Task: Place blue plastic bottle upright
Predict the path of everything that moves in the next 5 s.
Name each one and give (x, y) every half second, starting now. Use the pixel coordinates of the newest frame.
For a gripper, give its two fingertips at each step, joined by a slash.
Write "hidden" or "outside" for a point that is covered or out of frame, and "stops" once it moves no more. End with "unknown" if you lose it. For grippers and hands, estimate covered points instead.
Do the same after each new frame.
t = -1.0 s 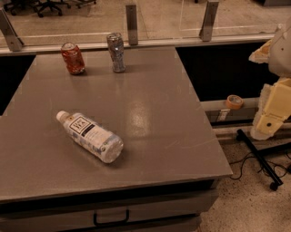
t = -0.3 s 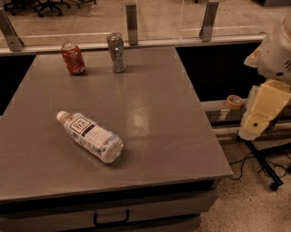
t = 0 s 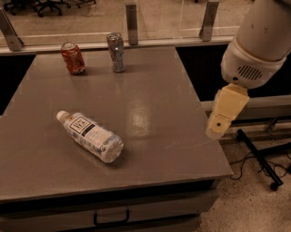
clear plastic bottle with blue and white label: (91, 137) (91, 137) (91, 137) (91, 137) (91, 137) (91, 137) (91, 137) (91, 137) (91, 137) (88, 131) (81, 115)
robot gripper with yellow fingers: (213, 135)/(229, 69) (191, 132)/(212, 68) (183, 131)/(206, 67) (150, 134)/(178, 76) (111, 138)/(157, 88) (73, 139)/(133, 93) (46, 145)/(110, 99) (37, 152)/(97, 105) (52, 155)/(98, 113) (63, 142)/(88, 113) (60, 123)/(79, 97)

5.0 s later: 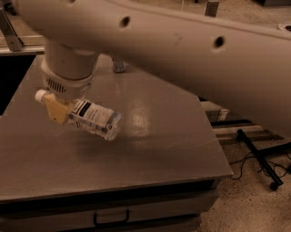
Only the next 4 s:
clear plastic bottle with blue and white label: (81, 115) (72, 96) (79, 84) (94, 83) (108, 87) (112, 87) (116, 88) (121, 90) (124, 88)
robot gripper with yellow fingers: (60, 123)/(79, 97) (50, 98)/(66, 77) (58, 82)/(74, 63) (80, 84)/(91, 64) (97, 89)/(105, 68) (104, 91)/(110, 69) (111, 93)/(115, 72) (119, 97)/(117, 70) (130, 102)/(115, 63)

